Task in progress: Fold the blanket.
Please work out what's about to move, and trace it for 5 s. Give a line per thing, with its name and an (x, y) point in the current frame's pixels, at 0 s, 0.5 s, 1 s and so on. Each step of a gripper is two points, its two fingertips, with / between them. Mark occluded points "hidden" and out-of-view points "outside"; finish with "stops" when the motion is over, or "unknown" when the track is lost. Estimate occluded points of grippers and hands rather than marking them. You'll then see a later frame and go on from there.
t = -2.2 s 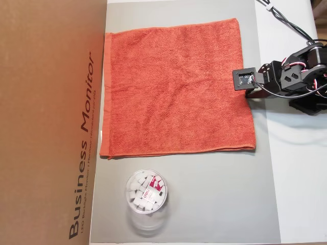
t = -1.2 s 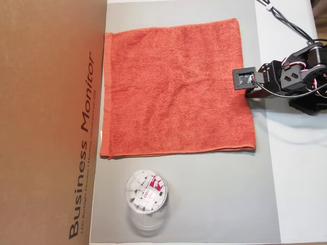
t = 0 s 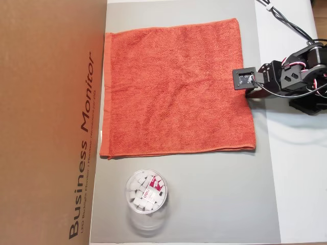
gripper: (245, 95)/(245, 95) (246, 97)/(246, 97) (247, 95)/(247, 95) (254, 109)/(254, 109) (265, 123)/(265, 123) (266, 125)/(252, 118) (263, 135)/(250, 130) (264, 142)/(250, 138) (261, 142)/(247, 138) (259, 142)/(246, 139) (255, 144)/(242, 140)

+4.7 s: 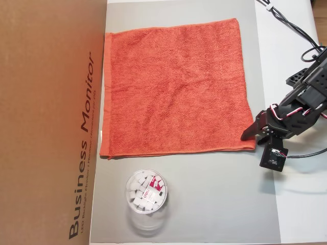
orange towel: (175, 90) (175, 91) (176, 91) (176, 91) (177, 91) (180, 91) (185, 92) (191, 94) (189, 93) (180, 89) (174, 86)
gripper: (256, 145)/(243, 142) (254, 144)/(241, 139) (252, 146)/(239, 142) (252, 145)/(252, 145) (253, 145)/(252, 145) (258, 141)/(258, 141) (269, 132)/(269, 132) (284, 124)/(284, 124) (269, 101)/(269, 101) (240, 83)/(240, 83) (206, 46)/(206, 46)

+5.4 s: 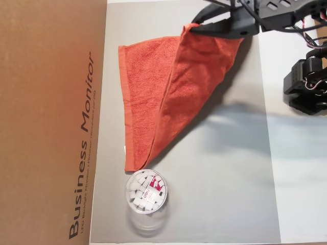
orange towel: (171, 85) (170, 77) (169, 75) (167, 76) (167, 78) stops
gripper: (189, 28)/(189, 28) (160, 14)/(160, 14) (143, 14)/(143, 14) (129, 18)/(129, 18) (128, 31)/(128, 31) (132, 40)/(132, 40) (131, 41)/(134, 32) (124, 23)/(128, 12) outside outside outside

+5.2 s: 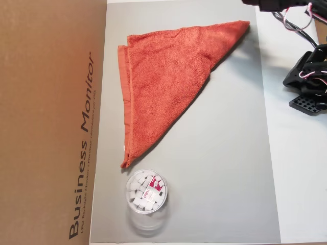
gripper: outside (239, 9)/(248, 14) (245, 21)/(253, 27) (240, 24)/(247, 30) (238, 29)/(246, 34) (236, 25)/(244, 29) (233, 24)/(240, 27) (232, 24)/(239, 25) (232, 24)/(245, 27) (228, 22)/(236, 24) (228, 22)/(231, 22)

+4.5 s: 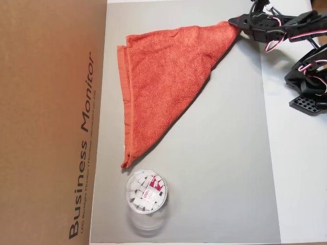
orange towel: (168, 79) (169, 79) (173, 76) (176, 72) (178, 67) (175, 67) (179, 68) stops
gripper: (228, 22)/(236, 24) (228, 22)/(231, 22) (243, 23)/(243, 23) (242, 6)/(242, 6) outside outside outside outside (232, 12)/(237, 12) (245, 17)/(250, 19) (244, 22)/(248, 24)

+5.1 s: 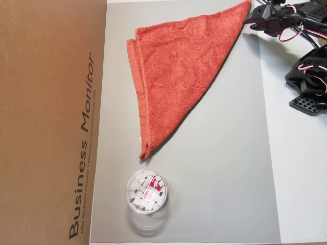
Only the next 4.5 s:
gripper: (243, 23)/(248, 26) (236, 18)/(245, 24) (240, 13)/(249, 20) (237, 9)/(243, 15) (239, 2)/(246, 10) (240, 1)/(247, 9) (232, 4)/(241, 12) (233, 7)/(234, 7) outside outside

